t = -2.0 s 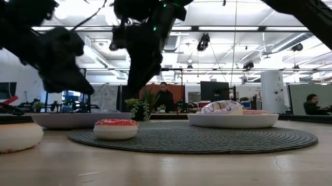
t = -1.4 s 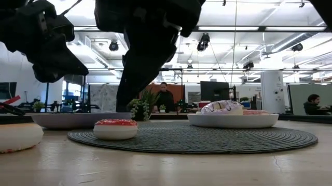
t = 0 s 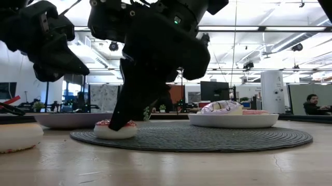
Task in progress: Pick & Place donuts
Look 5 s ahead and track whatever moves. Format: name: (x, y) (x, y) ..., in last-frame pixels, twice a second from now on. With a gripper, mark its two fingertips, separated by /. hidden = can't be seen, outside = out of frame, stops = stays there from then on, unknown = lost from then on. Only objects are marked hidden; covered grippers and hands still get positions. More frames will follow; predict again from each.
red sprinkled donut: (116, 130) (103, 74) hidden hidden hidden hidden hidden hidden hidden hidden hidden
robot's left gripper: (86, 65)/(86, 65) (88, 37)/(88, 37) (78, 29)/(78, 29) (77, 34)/(77, 34) (60, 76)/(60, 76) (74, 92)/(74, 92) (25, 44)/(25, 44) (0, 57)/outside (10, 89)/outside (12, 80)/outside outside
robot's right gripper: (115, 128)/(115, 128) (102, 67)/(102, 67) (109, 104)/(110, 104) (116, 107)/(118, 106) (118, 71)/(121, 72) (119, 73)/(122, 74) (125, 78)/(126, 80) (153, 72)/(155, 74) (205, 64)/(202, 67) (216, 68)/(214, 70) (227, 82)/(223, 81)

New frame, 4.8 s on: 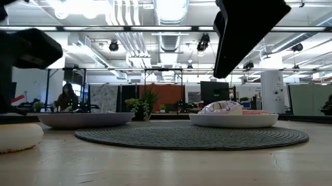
cream-colored donut: (13, 138) (18, 132) (25, 93) hidden hidden (113, 1) (120, 6) (122, 27) (90, 66) (87, 94) (93, 110)
robot's left gripper: outside outside (19, 82)/(19, 81) outside outside outside outside (97, 27)/(95, 17) outside (75, 6)/outside (74, 9)/(72, 1)
robot's right gripper: (222, 76)/(218, 76) (227, 82)/(223, 81) (206, 67)/(204, 71) outside outside outside outside (128, 28)/(129, 29) (91, 63)/(92, 64) (81, 98)/(83, 99) (89, 110)/(95, 114)

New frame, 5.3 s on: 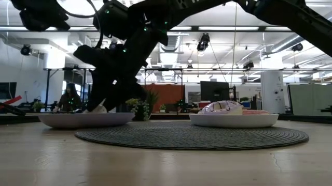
robot's left gripper: (68, 23)/(66, 16) (64, 27)/(62, 21) (64, 33)/(63, 26) (83, 39)/(82, 33) (82, 9)/(80, 1) (87, 8)/(84, 2) (84, 28)/(81, 22) (83, 54)/(81, 50) (77, 48)/(74, 42) (73, 34)/(69, 28) (71, 29)/(67, 23)
robot's right gripper: (90, 109)/(99, 112) (102, 94)/(110, 96) (111, 68)/(117, 73) (168, 26)/(171, 34) outside outside (194, 2)/(195, 12) (194, 12)/(196, 22) (195, 14)/(197, 22) (196, 14)/(197, 22) (195, 17)/(197, 26)

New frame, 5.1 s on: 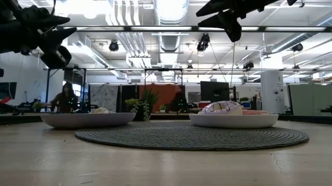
robot's left gripper: (72, 32)/(68, 26) (72, 42)/(68, 36) (72, 43)/(69, 38) (74, 45)/(70, 40) stops
robot's right gripper: (195, 18)/(197, 26) (195, 18)/(197, 26) (195, 18)/(197, 26) (196, 19)/(197, 27) (194, 16)/(195, 23) (194, 17)/(196, 23) (195, 17)/(196, 24) (218, 7)/(216, 14) (249, 24)/(246, 29) (262, 29)/(257, 34) (267, 32)/(261, 36)

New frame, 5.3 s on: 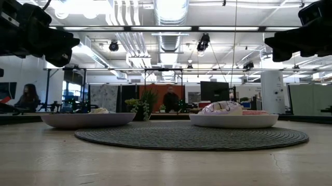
robot's left gripper: (75, 44)/(71, 41) (75, 44)/(71, 41) (75, 44)/(71, 41) (75, 44)/(71, 41) (74, 42)/(70, 39) (79, 47)/(76, 45) stops

